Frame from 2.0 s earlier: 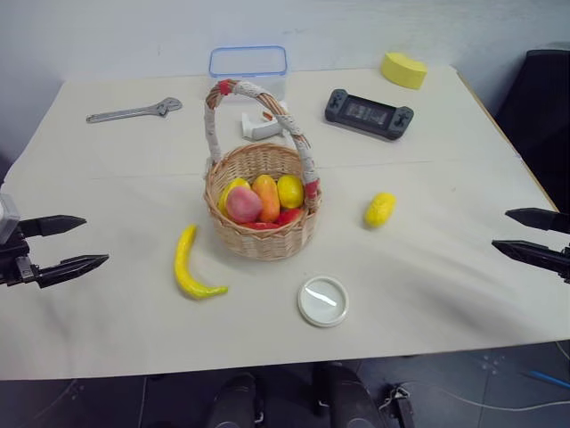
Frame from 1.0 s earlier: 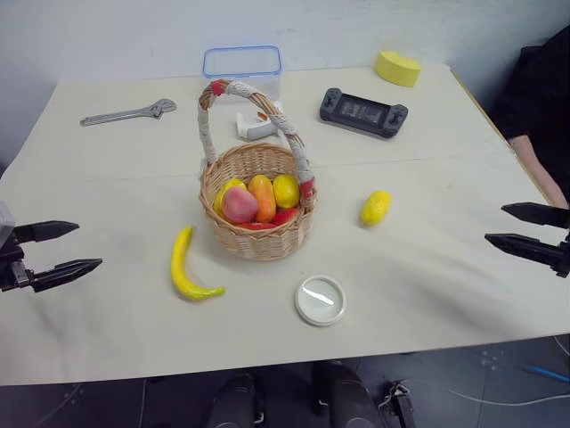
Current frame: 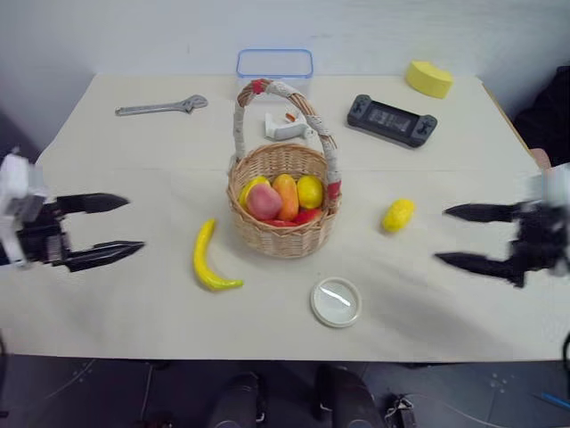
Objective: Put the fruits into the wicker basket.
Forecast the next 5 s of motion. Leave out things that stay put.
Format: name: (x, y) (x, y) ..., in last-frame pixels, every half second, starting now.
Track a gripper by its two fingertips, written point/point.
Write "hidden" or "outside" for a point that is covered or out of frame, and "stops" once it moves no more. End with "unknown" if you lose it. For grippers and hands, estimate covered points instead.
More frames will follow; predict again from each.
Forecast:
small white dish: (336, 302) (338, 302) (344, 303) (373, 302) (419, 295) (466, 288) (479, 284) (482, 284) (489, 288) (487, 286) (484, 284)
yellow banana: (208, 262) (210, 262) (212, 261) (217, 260) (216, 260) (216, 260) (212, 262) (211, 259) (199, 200) (271, 174) (311, 205)
oval yellow fruit: (398, 215) (399, 215) (403, 216) (408, 218) (407, 218) (407, 218) (403, 217) (405, 218) (411, 219) (410, 218) (406, 218)
wicker fruit basket: (284, 188) (286, 188) (289, 189) (296, 189) (295, 189) (295, 188) (290, 189) (294, 188) (298, 188) (297, 188) (293, 188)
left gripper: (130, 202)/(146, 243) (230, 224)/(220, 284) (251, 217)/(240, 277) (255, 213)/(244, 266) (235, 222)/(227, 255) (215, 231)/(210, 244) (226, 247)/(219, 251) (217, 254)/(213, 256) (213, 197)/(206, 200) (278, 170)/(271, 173) (237, 149)/(254, 161)
right gripper: (443, 211)/(433, 255) (349, 268)/(339, 298) (355, 277)/(348, 293) (371, 270)/(370, 284) (385, 241)/(390, 277) (398, 213)/(409, 271) (392, 208)/(403, 276) (401, 205)/(403, 273) (406, 201)/(404, 263) (407, 198)/(399, 257) (452, 210)/(432, 249)

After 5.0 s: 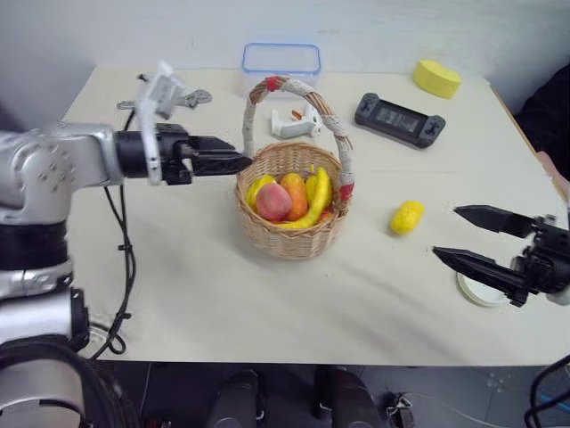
small white dish: (484, 284) (477, 278) (479, 280) (475, 276) (470, 271) (471, 270) hidden hidden hidden (477, 277) (480, 277)
yellow banana: (311, 205) (308, 208) (309, 208) (304, 208) (301, 207) (302, 208) (301, 207) (301, 207) (303, 206) (337, 197) (420, 191)
oval yellow fruit: (406, 218) (401, 214) (401, 215) (399, 206) (368, 163) (321, 149) (307, 172) (292, 196) (292, 201) (324, 194) (403, 187)
wicker fruit basket: (293, 188) (289, 187) (290, 187) (284, 187) (279, 187) (281, 186) (281, 184) (281, 182) (283, 182) (316, 173) (401, 163)
left gripper: (237, 149)/(254, 161) (249, 158)/(252, 210) (270, 158)/(270, 216) (273, 153)/(276, 212) (250, 137)/(259, 192) (243, 132)/(255, 186) (251, 128)/(261, 182) (258, 124)/(267, 177) stops
right gripper: (452, 210)/(432, 249) (493, 226)/(461, 243) (423, 211)/(417, 221) (393, 196)/(397, 204) (364, 152)/(368, 161) (330, 133)/(329, 145) (341, 156)/(327, 175) (353, 179)/(325, 204) (333, 177)/(305, 200) (361, 168)/(349, 176) (464, 168)/(440, 174)

